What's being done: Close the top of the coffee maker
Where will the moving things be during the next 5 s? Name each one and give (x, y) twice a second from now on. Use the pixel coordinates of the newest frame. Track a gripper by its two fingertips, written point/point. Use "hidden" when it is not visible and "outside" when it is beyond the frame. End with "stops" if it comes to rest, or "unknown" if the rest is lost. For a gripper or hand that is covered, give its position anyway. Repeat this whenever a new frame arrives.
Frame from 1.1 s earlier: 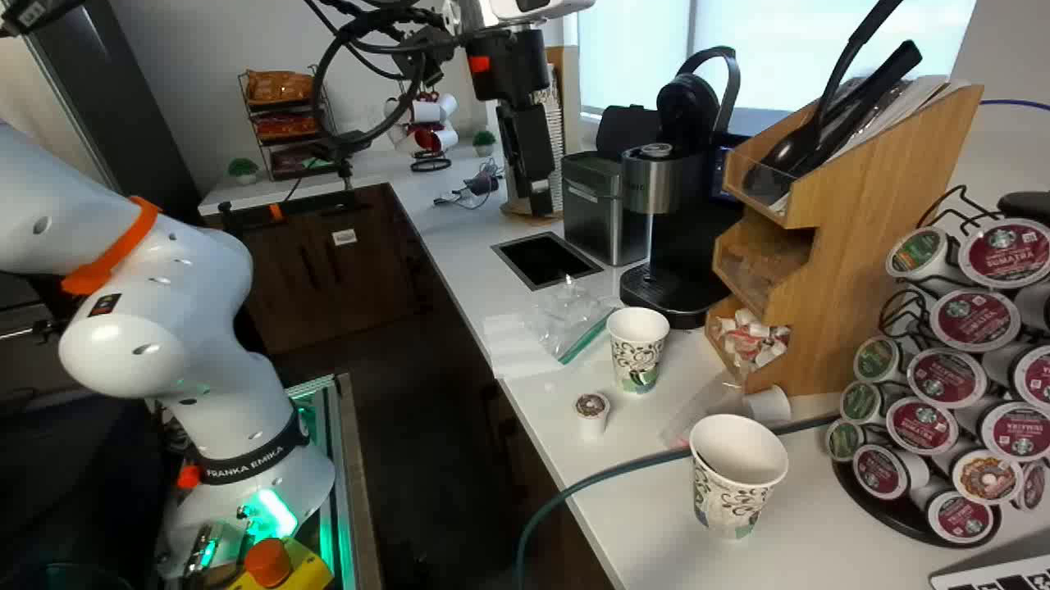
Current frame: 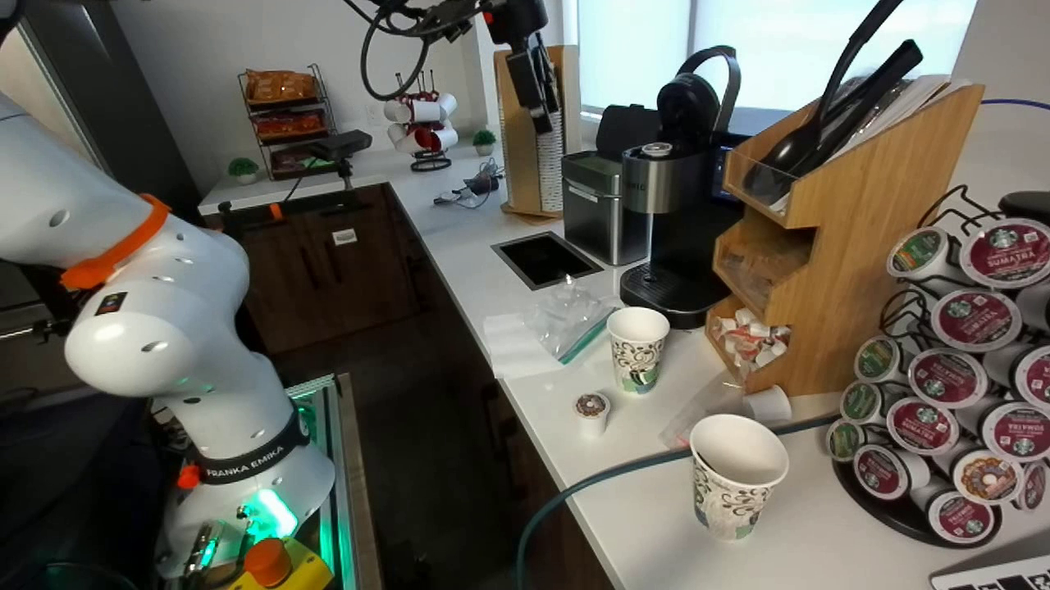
gripper: (548, 133)/(554, 115) (603, 31)/(619, 4) (619, 21)/outside (683, 31)/outside (698, 30)/outside (701, 47)/(726, 11) (704, 56)/(729, 19) (708, 63)/(733, 27) (701, 69)/(731, 37) (687, 75)/(721, 48) (691, 64)/(724, 34)

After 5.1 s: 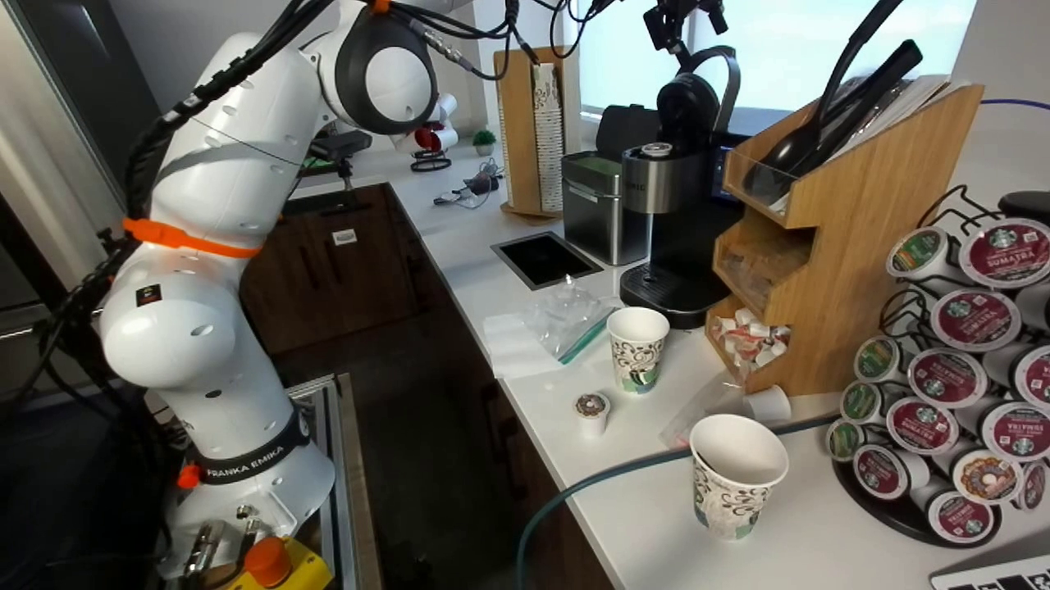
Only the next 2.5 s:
black coffee maker lid with silver handle: (696, 98) (695, 98) (692, 99) (679, 106) (669, 124) (666, 139)
gripper: (692, 63)/(725, 33) (699, 67)/(730, 36) (695, 78)/(729, 49) (657, 87)/(700, 73) (621, 102)/(666, 105) (583, 113)/(629, 133)

